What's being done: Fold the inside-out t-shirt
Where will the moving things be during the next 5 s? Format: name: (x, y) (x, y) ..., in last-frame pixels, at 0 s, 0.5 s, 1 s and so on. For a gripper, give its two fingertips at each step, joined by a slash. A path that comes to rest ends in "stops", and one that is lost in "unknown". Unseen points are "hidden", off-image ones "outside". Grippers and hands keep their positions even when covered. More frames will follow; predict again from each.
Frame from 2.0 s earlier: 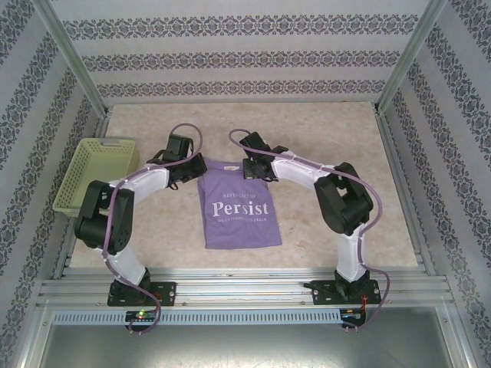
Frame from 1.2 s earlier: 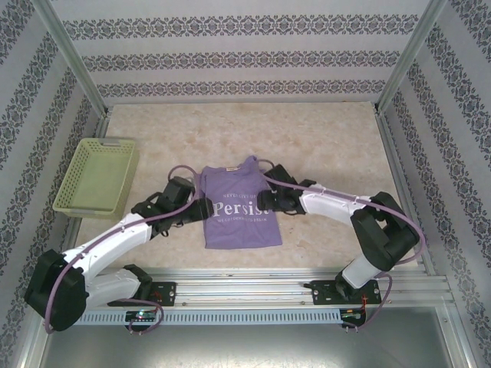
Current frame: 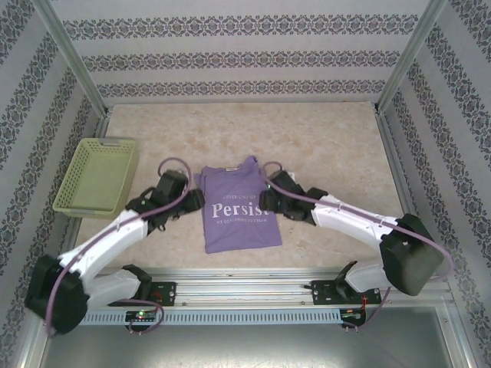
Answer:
purple printed t-shirt: (238, 208) (238, 208) (238, 208) (239, 208) (238, 204) (238, 197) (238, 175) (238, 157) (238, 168) (238, 160) (241, 156)
robot's left gripper: (188, 202)/(200, 199) (196, 187)/(212, 180) (198, 187)/(204, 184) (211, 180)/(212, 180) (207, 182)/(207, 182) (203, 169)/(203, 169) (206, 130)/(206, 130) (205, 143)/(205, 143) (202, 144)/(202, 144) (201, 148)/(201, 148) (204, 103)/(204, 103)
robot's right gripper: (265, 200)/(281, 202) (254, 171)/(274, 174) (251, 173)/(263, 175) (243, 178)/(249, 179) (257, 183)/(257, 183) (259, 168)/(260, 168) (262, 133)/(262, 133) (261, 147)/(262, 147) (262, 149)/(262, 149) (263, 151)/(263, 152) (265, 103)/(265, 103)

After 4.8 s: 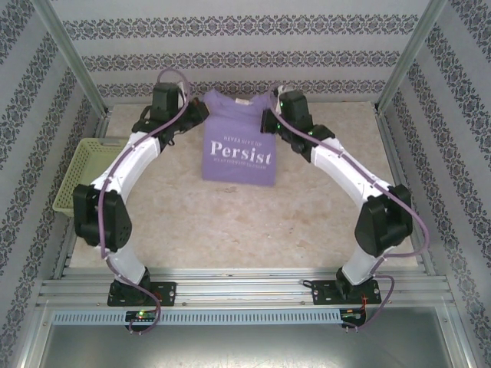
purple printed t-shirt: (239, 140) (244, 182) (245, 199) stops
robot's left gripper: (205, 110)/(205, 110) (217, 163)/(217, 163) (213, 194)/(213, 194) (213, 189)/(213, 189) (201, 185)/(212, 181) (211, 199)/(220, 198) (204, 201)/(213, 199) (210, 195)/(219, 193) (203, 197)/(212, 195) (172, 205)/(190, 202) (154, 210)/(178, 205)
robot's right gripper: (266, 116)/(267, 116) (264, 165)/(265, 165) (271, 187)/(271, 187) (266, 178)/(267, 178) (265, 175)/(281, 175) (265, 191)/(280, 191) (271, 192)/(287, 194) (257, 181)/(270, 183) (267, 175)/(281, 177) (250, 218)/(274, 212) (239, 220)/(266, 214)

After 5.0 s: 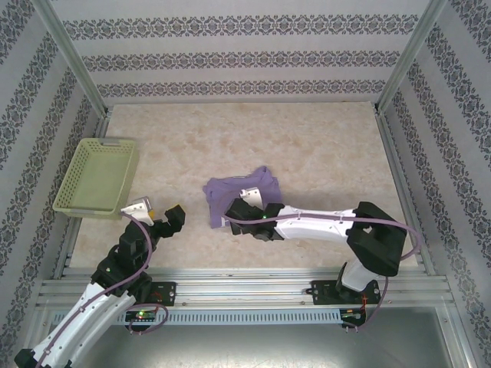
purple printed t-shirt: (243, 199) (247, 195) (267, 176) (282, 168) (293, 159) (312, 144) (328, 134) (335, 130) stops
robot's left gripper: (154, 210)/(178, 205) (154, 211)/(179, 206) (151, 211)/(177, 206) (150, 212)/(176, 207) (149, 212)/(175, 207) (148, 212)/(174, 206) (148, 212)/(174, 207) (149, 211)/(175, 207) (140, 188)/(170, 182) (145, 177)/(172, 178) (141, 177)/(169, 177)
robot's right gripper: (239, 220)/(266, 214) (241, 215)/(266, 212) (265, 194)/(290, 193) (267, 175)/(293, 175) (275, 174)/(300, 176) (303, 157)/(327, 160) (319, 144)/(342, 148) (324, 142)/(348, 149) (317, 152)/(343, 158) (331, 175)/(359, 181) (326, 173)/(354, 175)

